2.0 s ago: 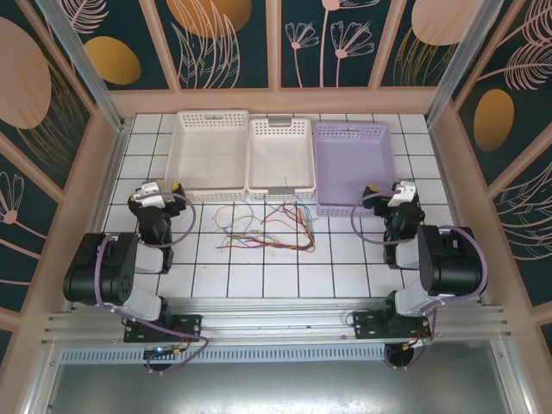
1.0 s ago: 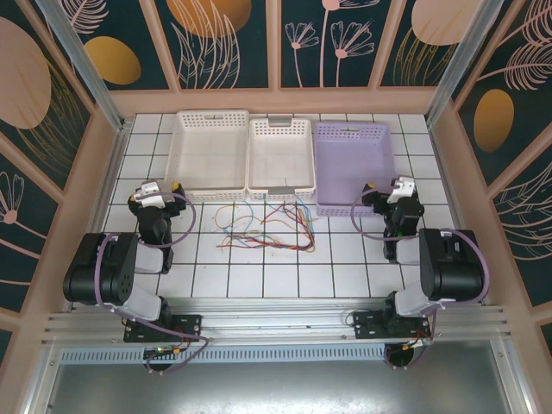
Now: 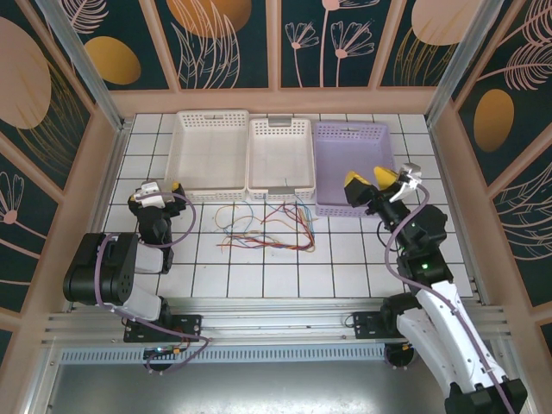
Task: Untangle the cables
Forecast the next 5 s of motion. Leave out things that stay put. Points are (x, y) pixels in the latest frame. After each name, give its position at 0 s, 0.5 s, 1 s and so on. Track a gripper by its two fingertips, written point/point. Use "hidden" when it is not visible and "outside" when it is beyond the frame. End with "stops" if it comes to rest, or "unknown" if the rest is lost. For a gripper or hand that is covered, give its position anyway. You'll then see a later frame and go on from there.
multicolored cable bundle: (271, 229) (271, 229) (271, 229) (271, 229) (271, 229) (271, 229) (271, 229) (264, 224) (256, 223) (251, 224) (250, 222)
blue cable: (269, 226) (269, 226) (269, 226) (269, 226) (269, 226) (269, 226) (269, 226) (264, 221) (255, 220) (250, 222) (248, 222)
yellow cable: (278, 235) (278, 235) (278, 235) (278, 235) (278, 235) (278, 235) (278, 235) (270, 228) (260, 227) (255, 228) (253, 227)
robot's left gripper: (142, 191)/(172, 184) (142, 191)/(172, 184) (142, 191)/(172, 184) (142, 190)/(173, 183) (134, 174)/(166, 166) (127, 175)/(152, 157) (154, 193)/(175, 177) (175, 219)/(195, 204) (199, 235)/(219, 223) (218, 243)/(238, 232) (227, 242)/(245, 230)
robot's right gripper: (350, 172)/(374, 169) (303, 193)/(330, 189) (287, 206)/(315, 201) (290, 223)/(318, 221) (298, 231)/(322, 231) (301, 236)/(319, 236) (307, 234)/(317, 234) (307, 230)/(307, 230) (293, 232)/(293, 232) (285, 224)/(285, 224) (278, 225)/(278, 225)

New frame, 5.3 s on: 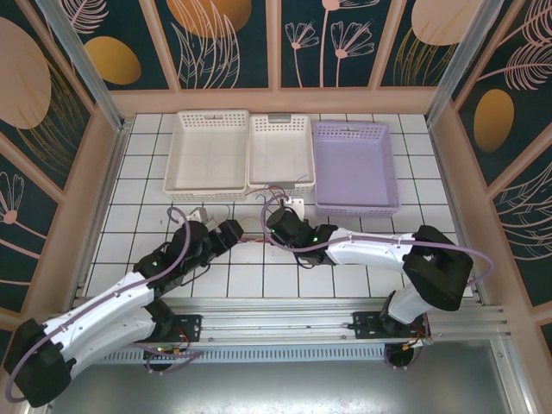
robot's left gripper: (223, 239)/(240, 227) (218, 240)/(231, 224) (231, 244)/(243, 228) (233, 239)/(242, 225) (232, 231)/(233, 229) (230, 230)/(231, 229) (230, 224)/(231, 223) (229, 220)/(230, 220) (231, 218)/(232, 218) (231, 218)/(232, 218) (225, 221)/(226, 221)
robot's right gripper: (282, 224)/(282, 224) (284, 217)/(284, 217) (283, 216)/(283, 216) (278, 223)/(278, 223) (274, 225)/(274, 225) (275, 224)/(275, 224) (280, 228)/(283, 228) (296, 224)/(308, 225) (305, 215)/(315, 217) (296, 218)/(296, 218) (310, 211)/(310, 211)

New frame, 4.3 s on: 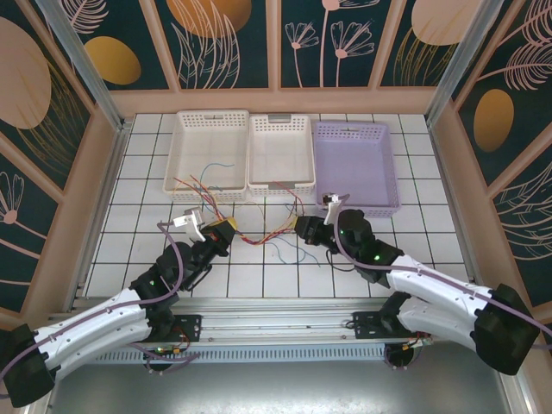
multicolored cable bundle: (247, 219) (248, 217) (250, 214) (247, 215) (254, 216) (273, 219) stops
blue cable: (249, 219) (249, 217) (249, 216) (244, 217) (249, 221) (260, 224) stops
yellow cable: (250, 221) (253, 220) (255, 218) (253, 220) (259, 222) (276, 228) (273, 227) stops
robot's left gripper: (232, 219)/(232, 218) (227, 219)/(227, 218) (225, 226)/(226, 225) (222, 229)/(222, 229) (227, 231)/(230, 230) (219, 234)/(230, 227) (211, 246)/(224, 237) (218, 250)/(233, 242) (229, 254)/(239, 248) (233, 252)/(243, 247) (234, 244)/(244, 244)
robot's right gripper: (294, 220)/(297, 220) (303, 212)/(303, 212) (315, 212)/(315, 212) (317, 214)/(317, 214) (318, 212)/(318, 212) (319, 207)/(319, 207) (314, 201)/(314, 201) (311, 203)/(311, 203) (312, 200)/(312, 200) stops

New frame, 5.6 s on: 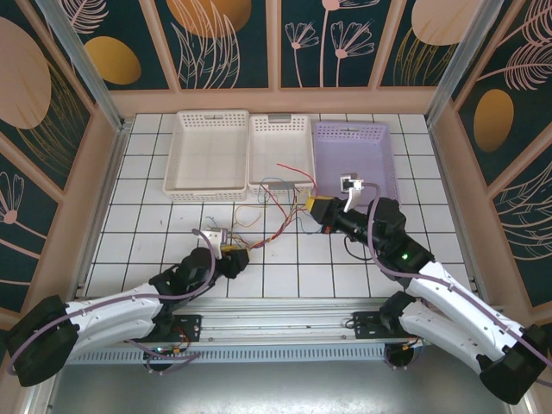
multicolored cable bundle: (270, 217) (269, 217) (273, 217) (277, 216) (281, 216) (285, 217) (290, 225) (294, 235) (292, 233) stops
blue cable: (260, 222) (259, 222) (261, 222) (264, 222) (264, 221) (252, 216) (184, 201) (128, 180) (230, 158) (268, 127) (278, 110)
yellow cable: (271, 226) (270, 226) (274, 223) (277, 219) (282, 216) (291, 218) (294, 230) (297, 242) (296, 241) stops
robot's left gripper: (237, 248)/(248, 250) (230, 249)/(242, 251) (231, 248)/(242, 250) (241, 244)/(241, 244) (223, 236)/(224, 236) (193, 216)/(193, 216) (144, 196)/(145, 196) (110, 177)/(110, 177) (188, 148)/(188, 148) (239, 101)/(240, 101) (260, 93)/(261, 93)
robot's right gripper: (309, 199)/(309, 199) (308, 199)/(308, 199) (306, 200)/(306, 200) (308, 198)/(308, 198) (337, 198)/(337, 198) (354, 212)/(354, 212) (358, 224)/(358, 224) (362, 233)/(362, 233) (357, 227)/(357, 227) stops

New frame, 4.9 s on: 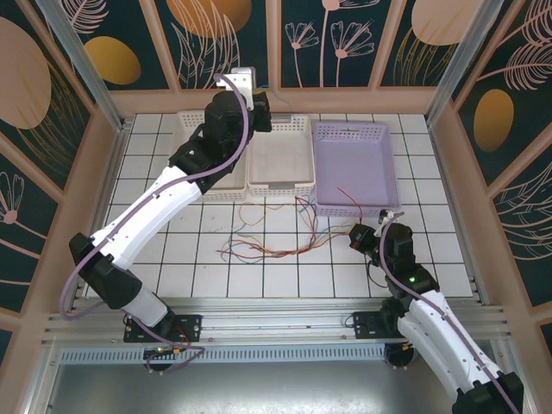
multicolored cable bundle: (290, 233) (289, 233) (288, 235) (287, 235) (286, 234) (285, 234) (285, 233) (284, 232) (283, 230) (280, 232) (274, 237)
blue cable: (279, 100) (270, 148) (287, 161) (291, 158) (293, 156) stops
yellow cable: (292, 241) (292, 241) (290, 243) (289, 243) (288, 243) (287, 241) (287, 240) (286, 239) (284, 236) (277, 238) (267, 242)
robot's left gripper: (259, 93)/(259, 93) (266, 100)/(266, 100) (281, 127)/(281, 127) (282, 149)/(287, 149) (264, 146)/(289, 145) (235, 206)/(257, 202) (229, 243)/(249, 238) (238, 245)/(250, 242) (245, 241)/(245, 241) (228, 230)/(229, 230) (226, 231)/(226, 231)
robot's right gripper: (352, 227)/(352, 227) (352, 228)/(352, 228) (349, 229)/(349, 229) (347, 230)/(347, 230) (346, 227)/(346, 227) (345, 224)/(345, 224) (345, 222)/(345, 222) (343, 221)/(343, 221) (341, 223)/(341, 223) (347, 233)/(347, 233) (332, 230)/(342, 234)

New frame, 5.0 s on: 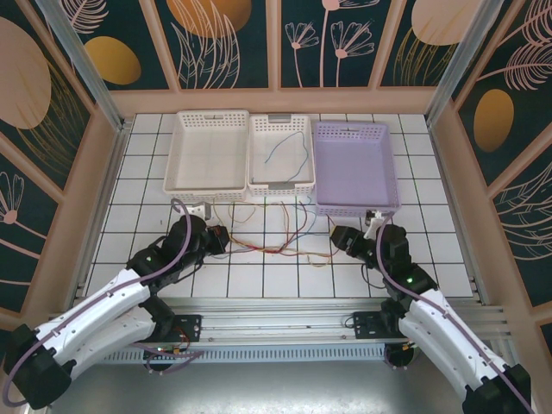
multicolored cable bundle: (274, 237) (274, 237) (274, 236) (281, 235) (287, 233) (294, 231) (280, 237) (268, 240) (257, 243) (249, 249) (247, 253)
yellow cable: (267, 242) (267, 241) (265, 240) (245, 221) (225, 202) (205, 184) (216, 177) (203, 151) (188, 132) (199, 139) (215, 151)
purple basket: (355, 168) (355, 168) (355, 168) (359, 166) (362, 164) stops
robot's left gripper: (226, 231)/(226, 231) (229, 229)/(229, 228) (228, 227)/(228, 227) (217, 225)/(218, 225) (175, 198)/(176, 198) (167, 179)/(168, 179) (192, 163)/(193, 163) (175, 139)/(176, 139) (170, 118)/(171, 118) (174, 123)/(174, 122) (196, 147)/(196, 147)
robot's right gripper: (332, 230)/(342, 234) (297, 235)/(305, 237) (282, 229)/(282, 229) (294, 229)/(294, 229) (331, 232)/(331, 232) (332, 234)/(332, 234) (314, 236)/(314, 236) (304, 236)/(304, 236) (294, 235)/(294, 235) (285, 237)/(285, 237) (284, 240)/(284, 240)

